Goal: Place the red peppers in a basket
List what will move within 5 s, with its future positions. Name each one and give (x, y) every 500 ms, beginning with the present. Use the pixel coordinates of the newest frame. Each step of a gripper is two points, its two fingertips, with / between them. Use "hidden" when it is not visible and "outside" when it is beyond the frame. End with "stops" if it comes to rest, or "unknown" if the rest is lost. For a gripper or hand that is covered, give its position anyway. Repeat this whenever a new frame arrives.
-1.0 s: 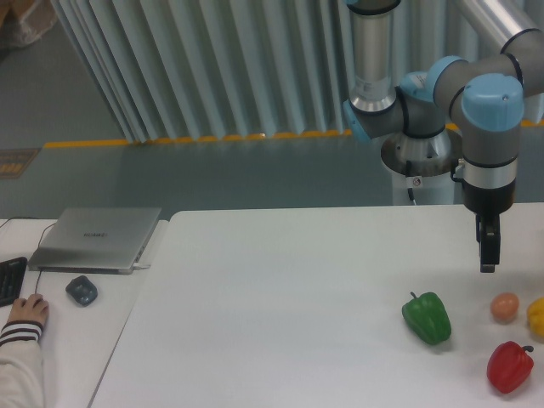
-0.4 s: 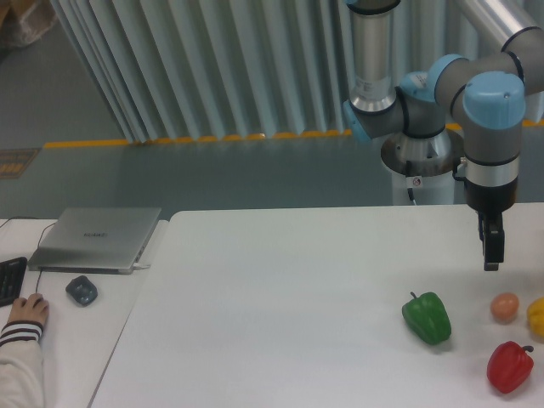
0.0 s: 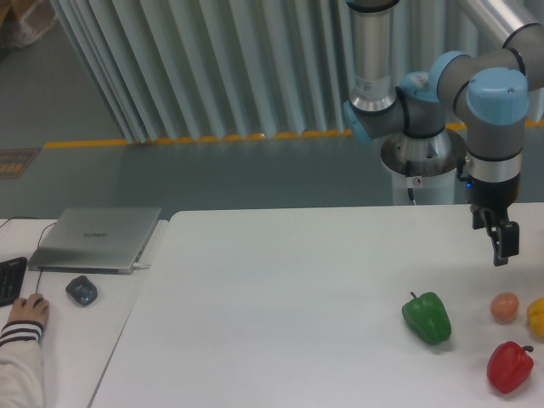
red bell pepper: (510, 367) (510, 367) (510, 367) (510, 367) (510, 367) (510, 367) (513, 372) (515, 374) (514, 360) (519, 333) hidden
gripper: (499, 261)/(481, 227) (499, 270)/(468, 240) (513, 287)/(476, 258) (525, 315)/(482, 287) (528, 347)/(482, 320) (537, 367)/(491, 340) outside/(499, 357) outside/(502, 360) (533, 376)/(512, 364) outside/(528, 312) outside

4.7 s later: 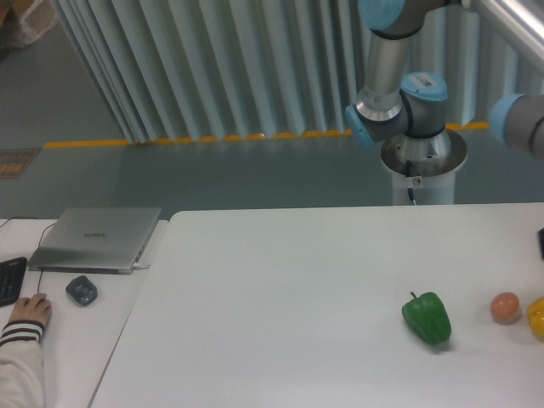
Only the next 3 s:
gripper: outside outside outside outside outside outside outside/(531, 248)

